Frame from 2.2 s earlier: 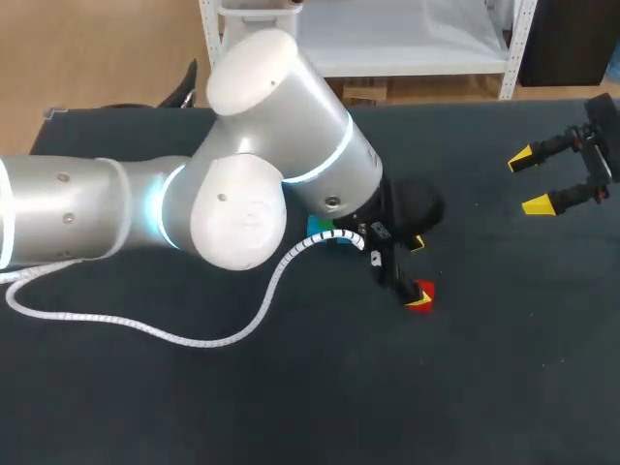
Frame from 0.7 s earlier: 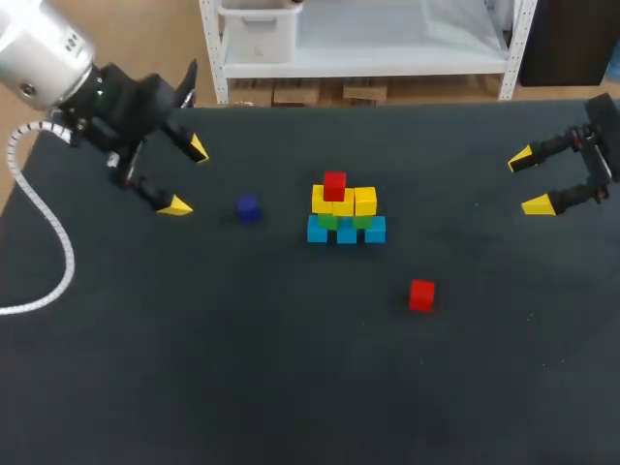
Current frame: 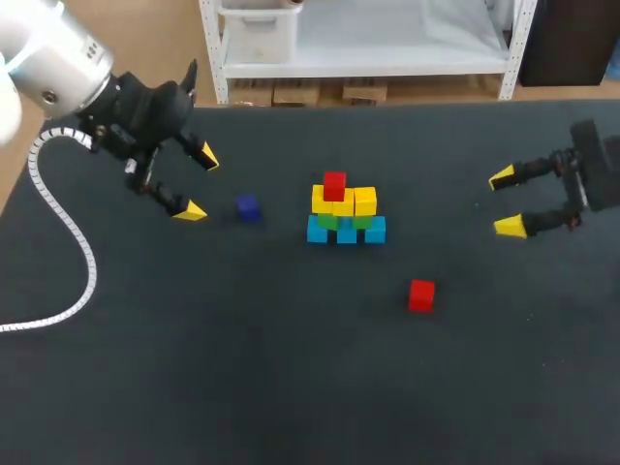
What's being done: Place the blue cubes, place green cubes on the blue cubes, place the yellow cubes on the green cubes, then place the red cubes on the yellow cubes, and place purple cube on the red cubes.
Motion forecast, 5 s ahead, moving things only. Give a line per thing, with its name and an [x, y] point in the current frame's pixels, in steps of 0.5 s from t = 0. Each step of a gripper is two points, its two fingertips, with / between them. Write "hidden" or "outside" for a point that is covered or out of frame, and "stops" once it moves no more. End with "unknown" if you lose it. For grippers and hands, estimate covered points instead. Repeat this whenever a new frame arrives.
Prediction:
red cube: [421, 295] [421, 295] [421, 295] [421, 295] [421, 296] [423, 268] [424, 232] [408, 175] [382, 179] [370, 182] [361, 184]
robot's right gripper: [496, 226]/[492, 187] [459, 299]/[461, 253] [422, 312]/[437, 267] [418, 310]/[428, 274] [425, 305]/[429, 282] [428, 292]/[431, 277] [430, 236]/[433, 222] [413, 180]/[415, 165] [385, 185]/[386, 170] [369, 188]/[370, 174] [366, 189]/[367, 175]

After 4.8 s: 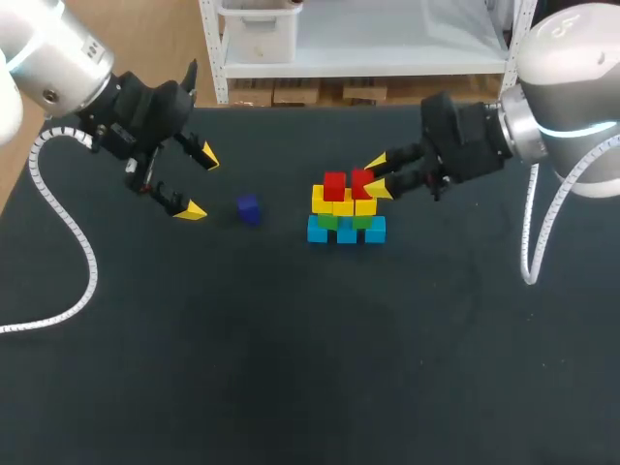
robot's left gripper: [213, 168]/[202, 214] [213, 168]/[202, 214] [213, 168]/[202, 214] [213, 168]/[202, 214] [213, 168]/[202, 214] [213, 168]/[202, 214] [214, 168]/[202, 214] [213, 168]/[202, 214] [225, 164]/[229, 210] [234, 178]/[247, 220] [243, 186]/[256, 225]
robot's right gripper: [368, 190]/[368, 175] [364, 190]/[364, 176] [364, 191]/[365, 177] [362, 191]/[363, 177] [361, 192]/[362, 178] [363, 198]/[365, 166] [412, 185]/[411, 146] [468, 178]/[461, 140] stops

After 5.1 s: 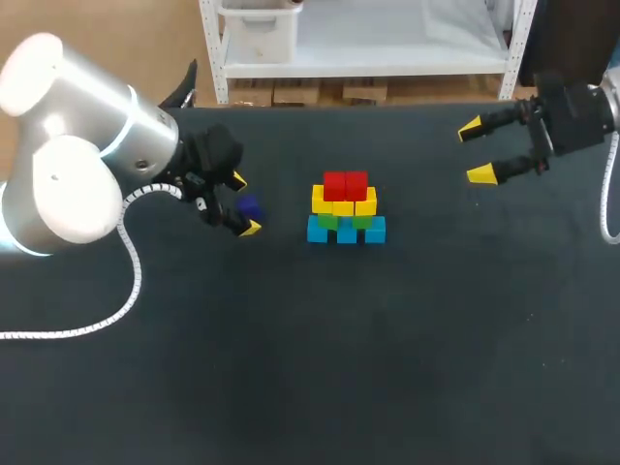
purple cube: [248, 208] [249, 209] [266, 196] [277, 173] [315, 165] [350, 164] [346, 168] stops
robot's left gripper: [242, 188]/[255, 227] [240, 199]/[246, 216] [256, 188]/[260, 202] [269, 160]/[270, 176] [312, 149]/[310, 165] [346, 152]/[344, 168] [338, 157]/[337, 172] stops

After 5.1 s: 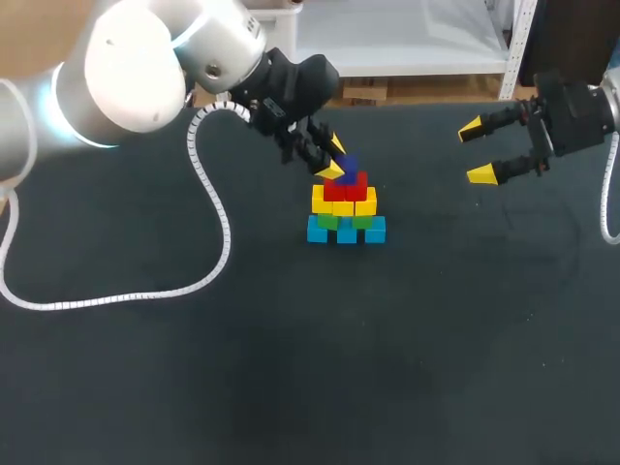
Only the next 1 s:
robot's left gripper: [339, 158]/[338, 173] [340, 158]/[338, 175] [341, 138]/[336, 178]

